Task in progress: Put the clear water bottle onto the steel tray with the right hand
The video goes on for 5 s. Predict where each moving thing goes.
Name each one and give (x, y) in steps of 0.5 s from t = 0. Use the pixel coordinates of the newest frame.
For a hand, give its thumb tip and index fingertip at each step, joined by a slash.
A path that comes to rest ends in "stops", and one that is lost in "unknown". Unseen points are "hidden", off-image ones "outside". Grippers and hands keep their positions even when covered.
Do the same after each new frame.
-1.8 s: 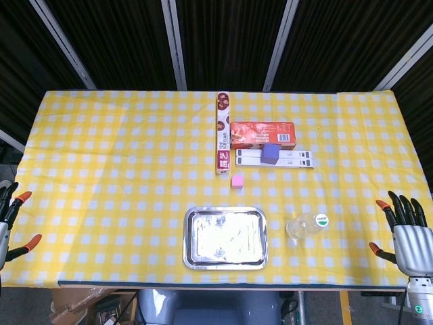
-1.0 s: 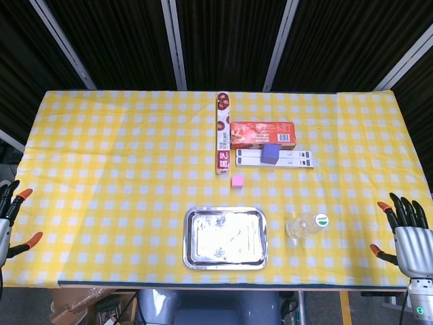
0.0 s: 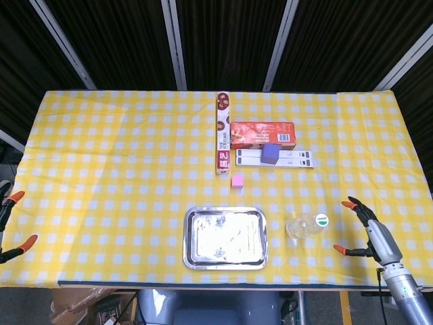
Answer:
clear water bottle: (306, 225) (306, 225) (309, 222) (312, 220) (294, 222) (262, 222) (251, 213) (250, 213) (247, 221) (252, 219) (255, 223)
right robot hand: (334, 246)/(342, 202) (308, 251)/(312, 210) (298, 236)/(301, 213) (293, 226)/(296, 214) (275, 229)/(278, 215) (244, 232)/(247, 216) (231, 224)/(235, 205) (229, 224)/(234, 204) (229, 233)/(233, 214) (232, 229)/(236, 209) (235, 233)/(239, 213)

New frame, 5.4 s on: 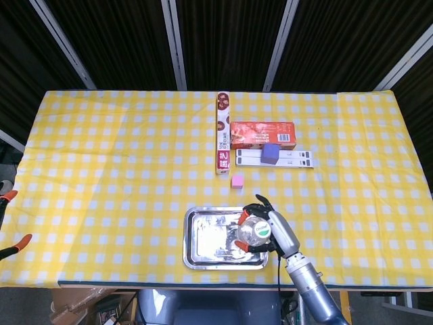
clear water bottle: (254, 232) (309, 215) (242, 235) (265, 228) (296, 221) (269, 228) (240, 232) (232, 233) (235, 235) (236, 240) (235, 240)
right robot hand: (235, 242)/(239, 223) (288, 223)/(293, 208) (225, 247)/(228, 230) (248, 237)/(252, 221) (276, 230)/(281, 215) (252, 238)/(256, 221) (226, 243)/(229, 226) (219, 244)/(222, 227) (222, 246)/(223, 226) (229, 251)/(228, 219) (261, 256)/(259, 212)

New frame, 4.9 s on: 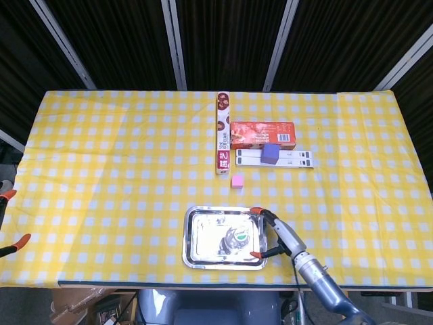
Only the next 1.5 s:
right robot hand: (250, 253)/(250, 209) (298, 263)/(292, 217) (330, 248)/(328, 207) (363, 248)/(367, 208)

